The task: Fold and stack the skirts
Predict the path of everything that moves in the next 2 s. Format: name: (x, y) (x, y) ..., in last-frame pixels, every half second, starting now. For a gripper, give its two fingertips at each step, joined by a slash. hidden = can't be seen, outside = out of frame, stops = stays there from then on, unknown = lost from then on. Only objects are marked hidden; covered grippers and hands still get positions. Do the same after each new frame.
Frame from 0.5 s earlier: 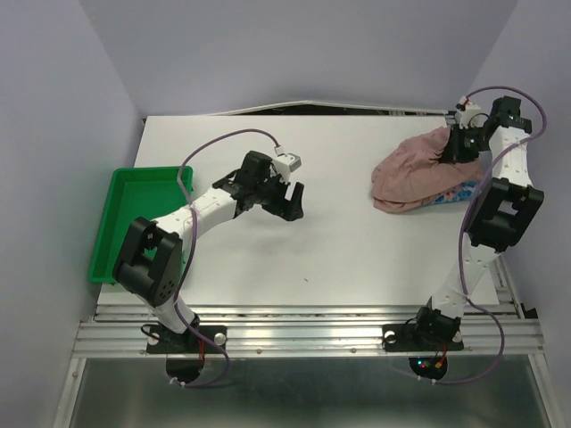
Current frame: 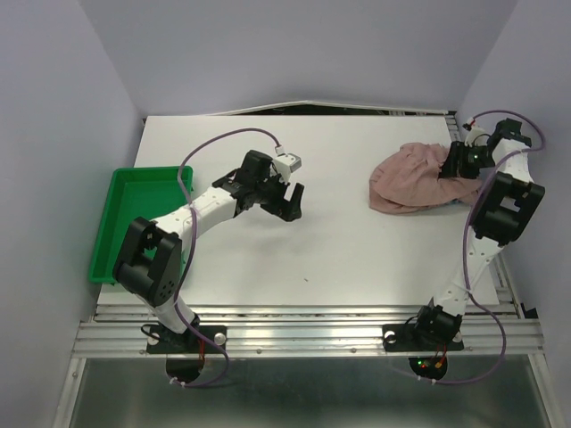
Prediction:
robot's left gripper: (281, 203)/(301, 215) (265, 191)/(288, 203) (242, 156)/(268, 167) (226, 163)/(252, 173) (220, 193)/(245, 206)
robot's right gripper: (437, 176)/(448, 178) (443, 167)/(466, 169) (453, 135)/(478, 137) (351, 188)/(371, 181) (333, 229)/(353, 219)

